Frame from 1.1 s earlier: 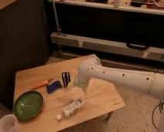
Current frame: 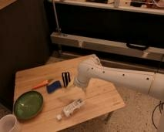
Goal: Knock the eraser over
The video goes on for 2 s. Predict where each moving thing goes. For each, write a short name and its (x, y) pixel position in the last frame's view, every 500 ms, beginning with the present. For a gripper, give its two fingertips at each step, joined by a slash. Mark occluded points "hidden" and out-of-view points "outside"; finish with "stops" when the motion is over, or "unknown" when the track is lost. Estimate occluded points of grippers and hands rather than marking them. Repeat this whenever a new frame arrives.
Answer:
white robot gripper with yellow fingers: (66, 88)/(85, 95) (66, 88)/(85, 95) (68, 87)/(84, 93) (78, 83)/(77, 86) (68, 80)/(69, 83)

